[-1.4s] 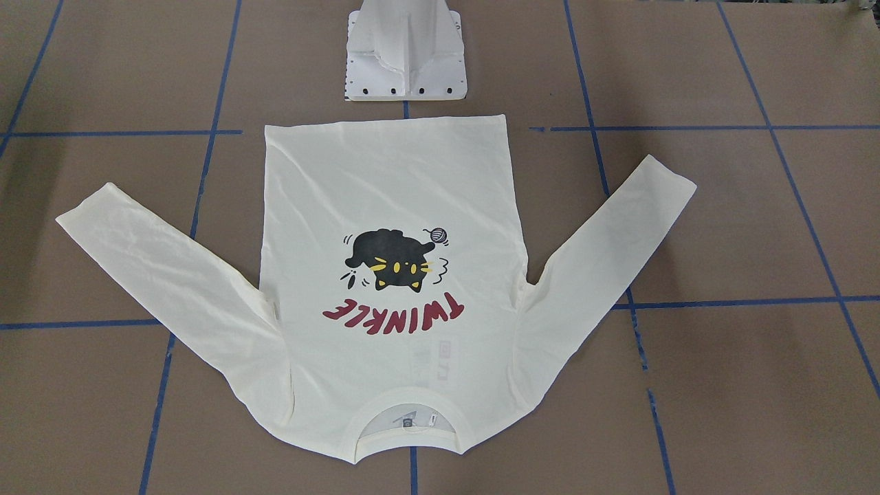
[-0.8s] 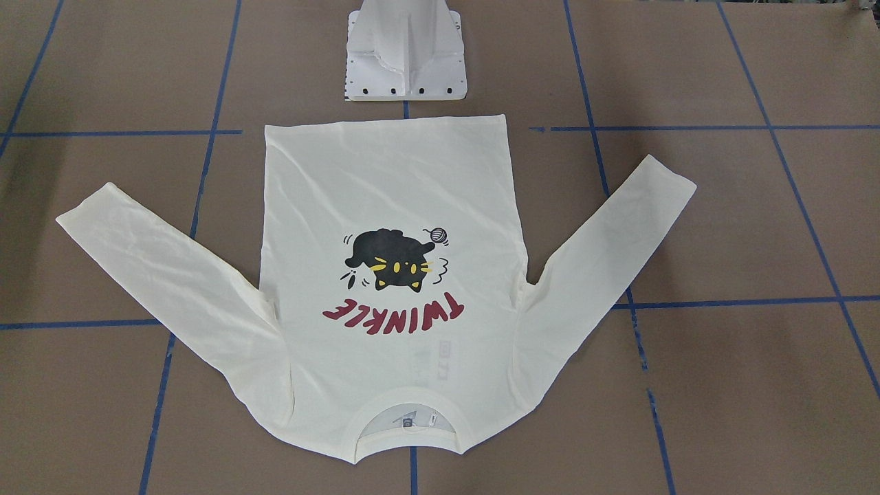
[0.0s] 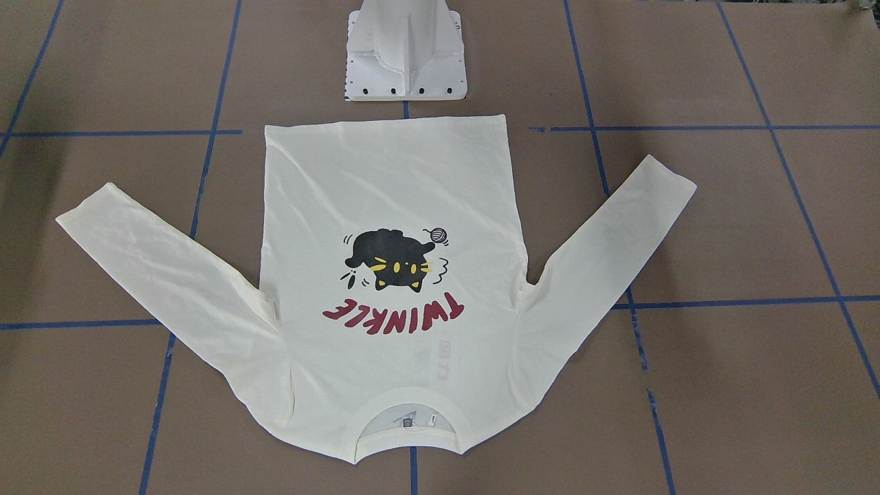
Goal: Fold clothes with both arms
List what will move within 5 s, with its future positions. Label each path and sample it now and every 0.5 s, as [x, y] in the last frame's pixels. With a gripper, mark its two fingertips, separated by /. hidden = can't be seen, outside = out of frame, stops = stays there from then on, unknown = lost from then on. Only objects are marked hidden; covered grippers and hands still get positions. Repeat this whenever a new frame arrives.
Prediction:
robot's right gripper: outside outside [52, 226]/[11, 233] [76, 214]/[43, 218] [79, 221]/[49, 224] [75, 225]/[51, 227] [71, 225]/[51, 227] [67, 226]/[47, 227] [69, 226]/[56, 227] [74, 225]/[67, 226] [93, 221]/[93, 222]

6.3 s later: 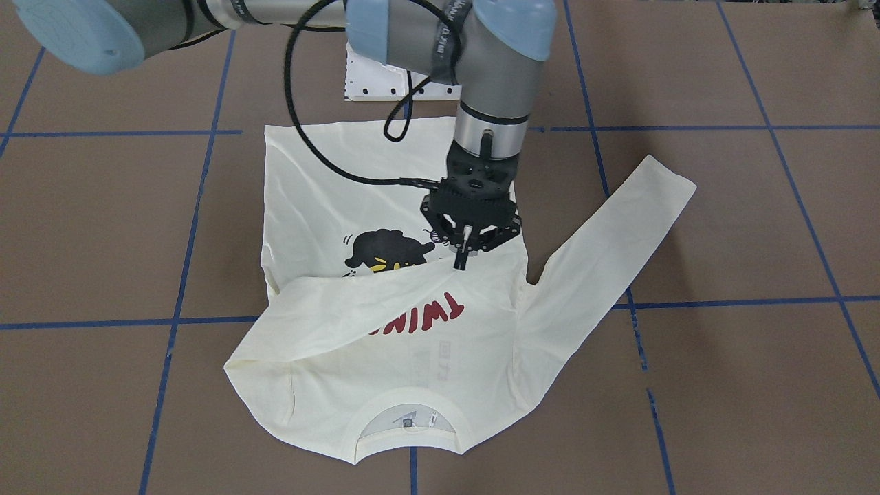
robot's left gripper: outside outside outside outside outside/[874, 196] [844, 199]/[790, 174] [753, 177]/[707, 156] [678, 168]/[639, 151] [665, 168]/[638, 157] [664, 169]/[641, 160] [656, 169]/[648, 165]
robot's right gripper: [456, 265]/[456, 265] [518, 252]/[517, 252] [532, 253]/[529, 253] [547, 271]/[504, 263] [479, 293]/[413, 288] [300, 277]/[231, 284] [142, 259]/[68, 275] [73, 239]/[1, 257] stops

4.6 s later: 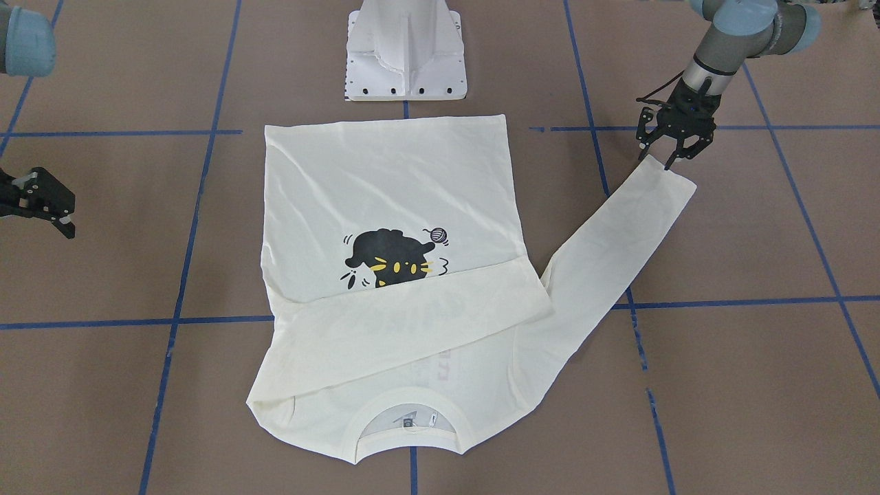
cream long-sleeved cat shirt: [422, 287] [421, 288] [420, 289] [415, 291] [409, 292] [403, 294] stops
robot's left gripper: [664, 169]/[641, 160] [653, 168]/[651, 167] [641, 178]/[641, 178] [612, 225]/[612, 225] [540, 256]/[539, 256] [429, 309]/[428, 308] [355, 298]/[354, 298] [323, 273]/[323, 273] [308, 268]/[307, 267] [347, 289]/[308, 266] [484, 307]/[435, 277]
robot's right gripper: [71, 236]/outside [70, 236]/outside [70, 237]/outside [70, 237]/outside [68, 237]/outside [67, 237]/outside [67, 237]/outside [67, 237]/outside [68, 238]/outside [91, 244]/[19, 263] [195, 264]/[127, 285]

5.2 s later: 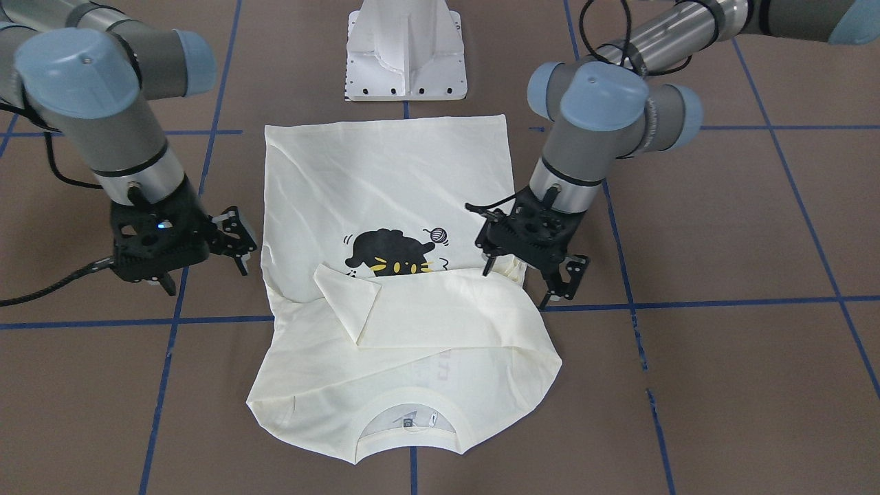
robot's left gripper: [535, 306]/[485, 276] [651, 303]/[602, 267] [671, 295]/[623, 257] [671, 295]/[624, 258] [670, 294]/[622, 257] stops
robot's right gripper: [239, 272]/[173, 291] [346, 292]/[289, 301] [390, 296]/[346, 299] [388, 293]/[355, 295] [387, 291]/[357, 293] [384, 290]/[359, 292] [374, 292]/[369, 292] [354, 305]/[353, 305] [300, 335]/[298, 335] [285, 341]/[283, 341] [330, 338]/[285, 349]

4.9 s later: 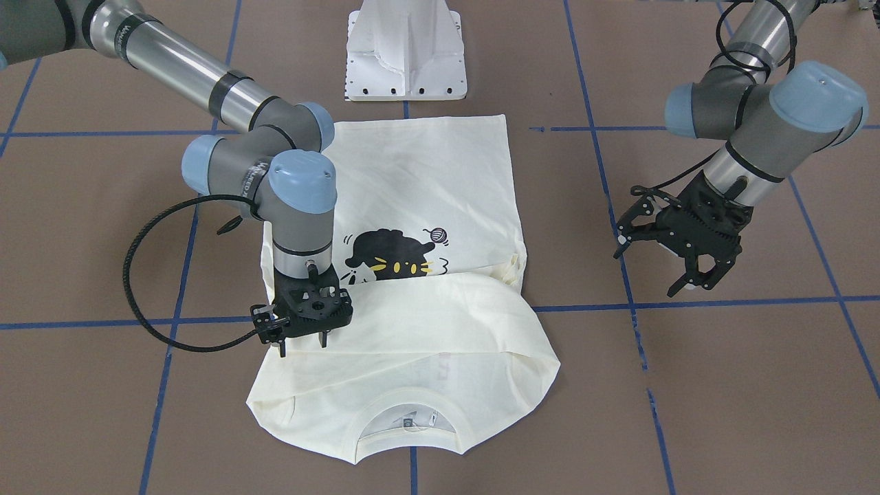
robot's left gripper: [666, 293]/[617, 258] [637, 266]/[587, 240] [561, 174]/[518, 154] [521, 129]/[483, 119] [509, 120]/[483, 117] [504, 120]/[486, 117] [497, 120]/[491, 119] [499, 120]/[491, 119] [500, 121]/[489, 119] [493, 120]/[492, 120] [492, 119]/[491, 119]
robot's right gripper: [318, 346]/[286, 354] [325, 285]/[270, 296] [318, 183]/[271, 187] [316, 131]/[276, 132] stops

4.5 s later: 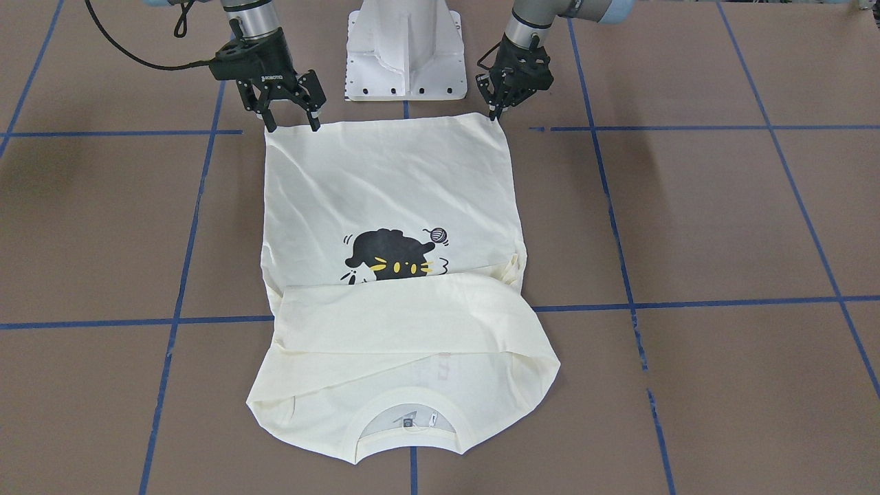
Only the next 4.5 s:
cream long-sleeved cat shirt: [399, 294] [399, 294] [399, 294] [399, 294] [399, 294] [399, 294] [399, 294] [397, 275] [394, 254] [394, 241]
robot's left gripper: [493, 120]/[492, 120] [493, 119]/[492, 119] [488, 116]/[487, 116] [486, 115]/[485, 115] [484, 115]/[483, 114] [484, 115]/[483, 114] [484, 115]/[483, 114] [483, 112]/[481, 112] [486, 58]/[485, 58] [504, 52]/[502, 52]
robot's right gripper: [316, 132]/[275, 133] [317, 131]/[278, 131] [306, 131]/[269, 125] [294, 133]/[263, 127] [286, 134]/[258, 128] [282, 135]/[258, 130] [279, 136]/[264, 133] [273, 134]/[272, 134] [264, 78]/[263, 78] [256, 59]/[255, 59]

